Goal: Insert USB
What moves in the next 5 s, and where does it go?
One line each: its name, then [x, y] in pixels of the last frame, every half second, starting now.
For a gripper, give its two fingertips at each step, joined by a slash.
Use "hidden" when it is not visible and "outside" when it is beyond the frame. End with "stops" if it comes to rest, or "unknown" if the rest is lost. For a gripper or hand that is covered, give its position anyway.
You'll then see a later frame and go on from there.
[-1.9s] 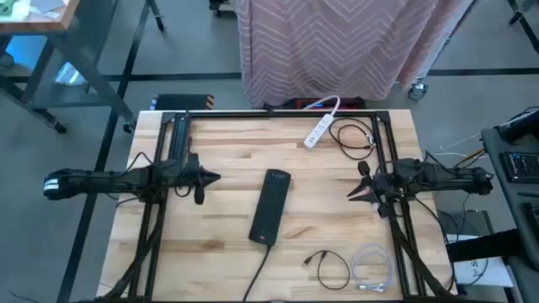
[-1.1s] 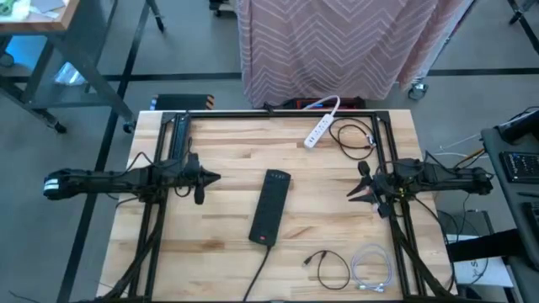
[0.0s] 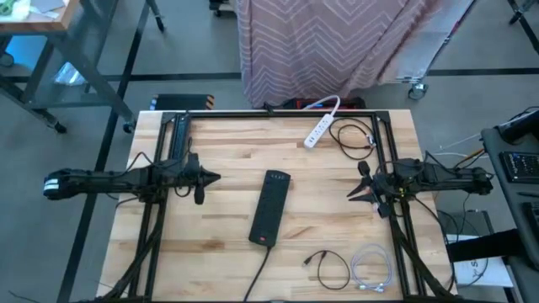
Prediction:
robot's right gripper: [348, 201]/[347, 198] [348, 201]/[346, 197] [348, 200]/[347, 198] [348, 201]/[346, 198] [348, 201]/[346, 197] [348, 200]/[347, 198] [348, 201]/[346, 197] [348, 201]/[347, 198] [343, 184]/[343, 181] [346, 171]/[345, 168] [322, 201]/[321, 198]

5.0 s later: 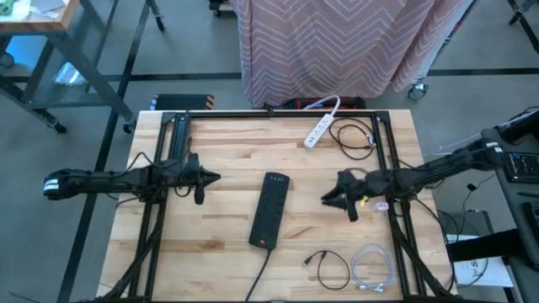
black USB cable: [329, 268] [329, 268] [329, 268] [328, 270] [313, 250] [298, 231] [289, 221] [282, 216] [281, 224] [283, 223] [294, 202]
black power strip: [269, 211] [269, 213] [269, 214] [269, 215] [269, 216] [268, 218] [268, 218] [267, 219] stops
robot's left gripper: [221, 177]/[221, 177] [221, 177]/[221, 177] [221, 177]/[221, 177] [221, 177]/[221, 177] [221, 176]/[221, 177] [221, 176]/[221, 177] [221, 176]/[221, 177] [221, 176]/[221, 177] [222, 164]/[222, 165] [233, 164]/[233, 164] [253, 164]/[253, 167]
robot's right gripper: [322, 201]/[321, 198] [312, 239]/[311, 231] [317, 259]/[314, 250] [311, 256]/[309, 251] [302, 228]/[302, 228] [289, 180]/[289, 180] [289, 170]/[289, 170] [282, 177]/[282, 177] [269, 194]/[269, 194] [273, 186]/[273, 186] [272, 179]/[272, 179]

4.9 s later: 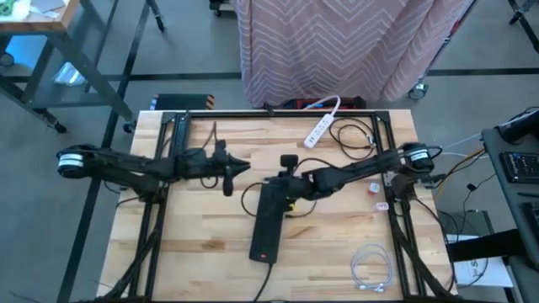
black USB cable: [294, 201] [294, 203] [294, 205] [295, 207] [294, 207] [291, 210] [288, 212] stops
robot's left gripper: [249, 164]/[250, 166] [262, 168]/[263, 178] [264, 173]/[264, 183] [265, 177]/[265, 186] [265, 178]/[265, 180] [262, 179]/[262, 180] [256, 185]/[256, 186] [258, 190]/[258, 190] [260, 193]/[260, 194] stops
robot's right gripper: [273, 179]/[273, 179] [269, 181]/[269, 181] [277, 186]/[277, 185] [269, 183]/[269, 183] [268, 182]/[268, 182] [269, 188]/[269, 181] [275, 189]/[276, 178] [269, 192]/[269, 182] [266, 193]/[266, 185] [264, 193]/[264, 188] [264, 194]/[264, 190]

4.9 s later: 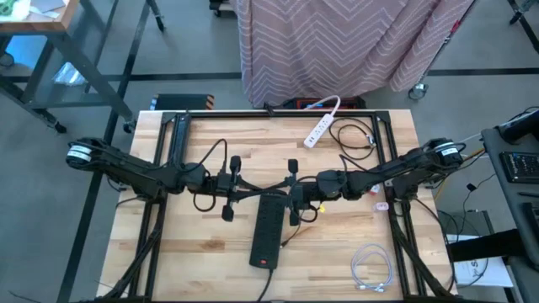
robot's left gripper: [262, 191]/[262, 192] [263, 193]/[263, 193] [264, 193]/[264, 194] [264, 191]/[264, 192] [261, 188]/[260, 195] [242, 175]/[243, 184] [242, 179]/[243, 186] [242, 181]/[243, 186] [242, 178]/[243, 183] [249, 179]/[250, 184] [261, 187]/[261, 191]
robot's right gripper: [264, 195]/[264, 190] [263, 193]/[263, 191] [264, 194]/[263, 191] [264, 192]/[264, 192] [265, 191]/[265, 191] [276, 182]/[276, 182] [285, 184]/[285, 184] [281, 194]/[281, 194] stops

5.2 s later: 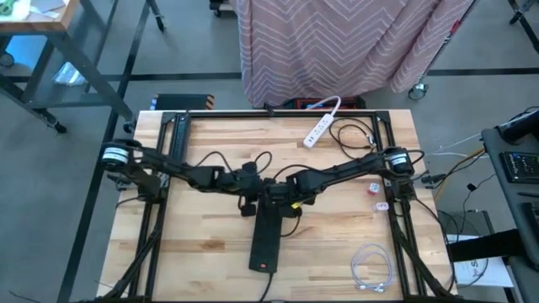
black USB cable: [284, 215] [280, 218] [277, 220] [273, 221] [266, 222] stops
robot's left gripper: [267, 190]/[267, 194] [268, 189]/[268, 193] [265, 194]/[265, 198] [272, 196]/[272, 200] [272, 195]/[272, 199] [272, 194]/[272, 198] [271, 194]/[271, 198] [273, 194]/[273, 198] [275, 196]/[275, 200] [273, 199]/[273, 201] [273, 200]/[273, 200]

